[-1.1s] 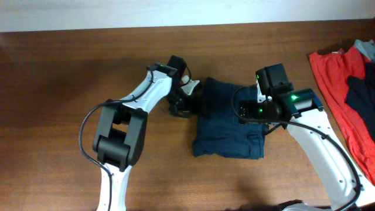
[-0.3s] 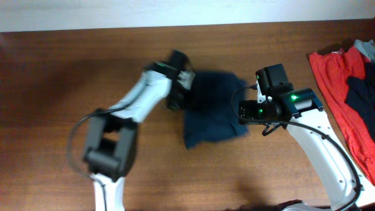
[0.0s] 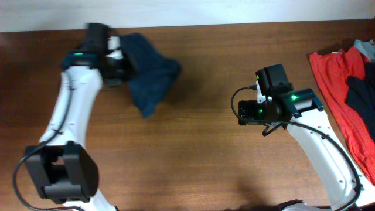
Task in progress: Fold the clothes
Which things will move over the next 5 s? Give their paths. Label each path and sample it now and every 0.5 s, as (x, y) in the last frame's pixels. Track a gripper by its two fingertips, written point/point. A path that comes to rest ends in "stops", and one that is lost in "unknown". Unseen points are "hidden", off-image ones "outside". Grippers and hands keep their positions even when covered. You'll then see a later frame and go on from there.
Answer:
folded navy blue garment: (149, 73) (107, 92) (92, 96) (76, 99) (62, 103) stops
robot's left gripper: (133, 74)/(134, 73) (92, 113)/(92, 112) (69, 125)/(70, 123) (60, 133)/(64, 112) (32, 113)/(51, 93) (93, 95)/(127, 114) (99, 115)/(132, 139) stops
robot's right gripper: (242, 116)/(270, 117) (239, 118)/(267, 119) (239, 118)/(266, 119) (238, 119)/(266, 120) (238, 119)/(265, 121) (240, 93)/(271, 95) (262, 105)/(297, 105) (260, 106)/(295, 105) (271, 108)/(312, 92) (254, 139)/(285, 129) (245, 149)/(272, 138)

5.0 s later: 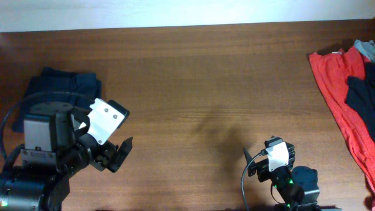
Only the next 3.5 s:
robot's left gripper: (98, 116)/(131, 139) (98, 116)/(131, 139) (98, 116)/(131, 139) (99, 106)/(132, 129) (106, 120)/(137, 133) (107, 133)/(139, 143) stops

